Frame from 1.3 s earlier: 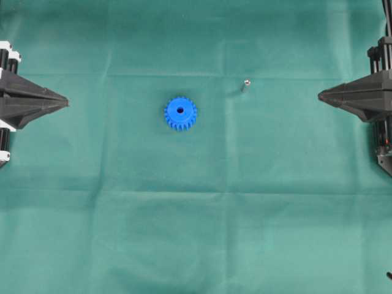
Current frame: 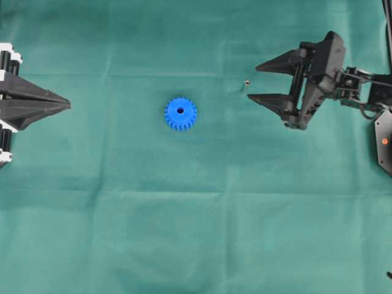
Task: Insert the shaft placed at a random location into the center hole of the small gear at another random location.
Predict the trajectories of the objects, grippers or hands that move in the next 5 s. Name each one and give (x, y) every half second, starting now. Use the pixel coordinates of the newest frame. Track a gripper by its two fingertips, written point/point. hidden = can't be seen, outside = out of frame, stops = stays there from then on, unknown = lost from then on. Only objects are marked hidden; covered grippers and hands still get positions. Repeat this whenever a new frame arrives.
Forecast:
small metal shaft: (246, 86) (245, 84) (244, 81) (244, 79) (243, 82) (224, 90) (194, 100) (179, 105) stops
robot's right gripper: (245, 96)/(253, 65) (237, 96)/(246, 67) (240, 83)/(242, 79) (239, 77)/(241, 72) (241, 76)/(243, 71) (222, 89)/(223, 84) (186, 99)/(187, 94) (170, 105)/(171, 100) (171, 107)/(172, 102) (171, 107)/(171, 102) (172, 103)/(172, 98)

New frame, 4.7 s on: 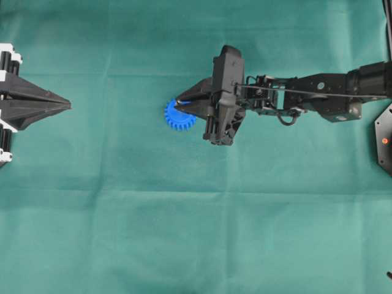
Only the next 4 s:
robot's right gripper: (172, 106)/(172, 100) (172, 102)/(173, 97) (172, 105)/(172, 100) (173, 109)/(174, 104) (174, 110)/(175, 105) (172, 117)/(175, 97) (170, 119)/(174, 91) (177, 115)/(181, 86) (194, 117)/(198, 88)

